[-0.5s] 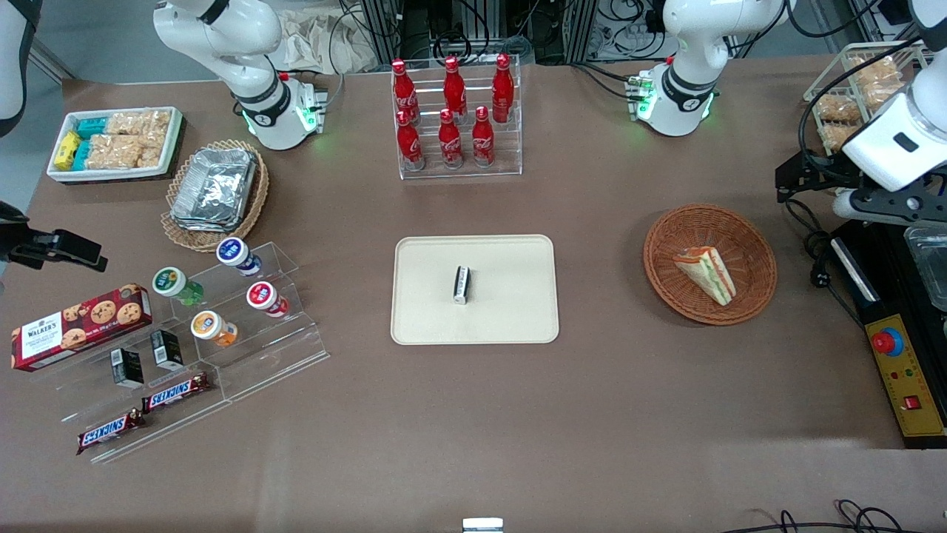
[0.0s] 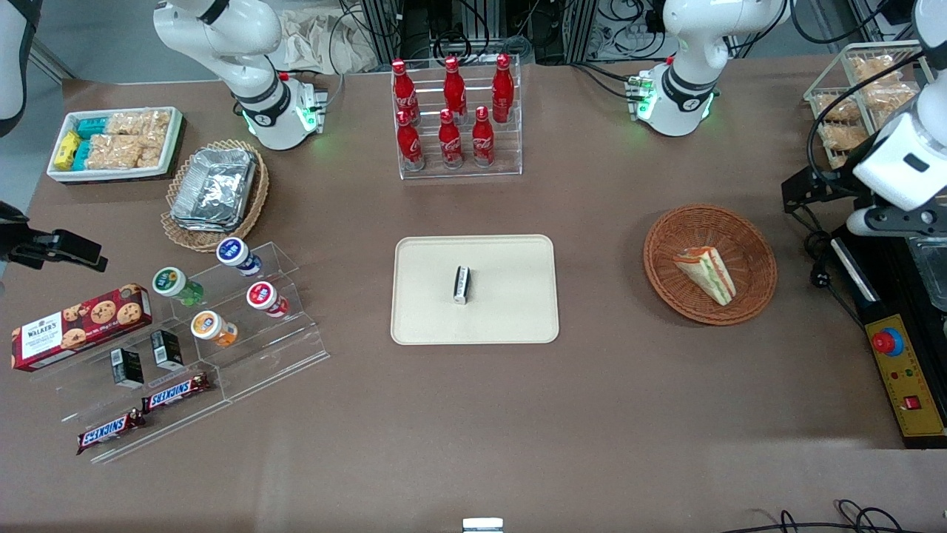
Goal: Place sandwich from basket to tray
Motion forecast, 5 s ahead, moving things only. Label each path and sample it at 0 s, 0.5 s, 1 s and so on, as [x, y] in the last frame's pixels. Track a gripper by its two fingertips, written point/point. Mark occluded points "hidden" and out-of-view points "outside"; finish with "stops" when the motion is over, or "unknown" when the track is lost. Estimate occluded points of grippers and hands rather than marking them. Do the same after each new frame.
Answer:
wrapped triangular sandwich: [709, 274] [709, 274] [709, 274] [709, 274] [709, 274] [709, 274] [711, 276] [731, 277] [722, 270] [705, 261] [623, 279]
gripper: [786, 208]/[849, 209] [740, 254]/[785, 231] [704, 268]/[732, 239] [706, 265]/[730, 237] [702, 269]/[726, 242] [696, 278]/[718, 252] [701, 274]/[710, 264] [720, 273]/[726, 267] [754, 247]/[763, 242] [712, 240]/[723, 237] [617, 251]/[627, 251]

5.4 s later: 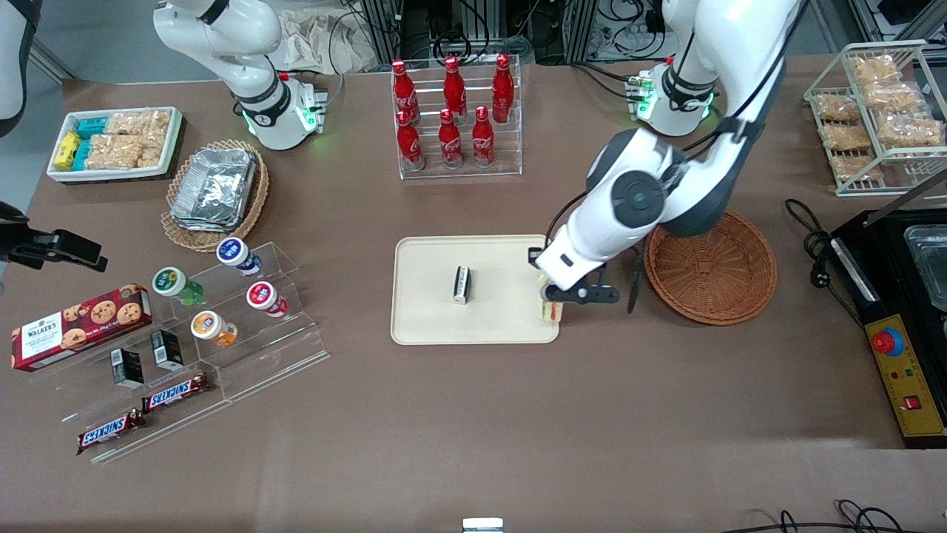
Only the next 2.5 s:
wrapped triangular sandwich: [552, 299] [536, 309] stops
gripper: [547, 269]/[556, 270] [528, 290]/[536, 290] [524, 292]/[543, 292] [519, 303]/[560, 298] [598, 298]/[646, 285] [726, 248]/[783, 243]

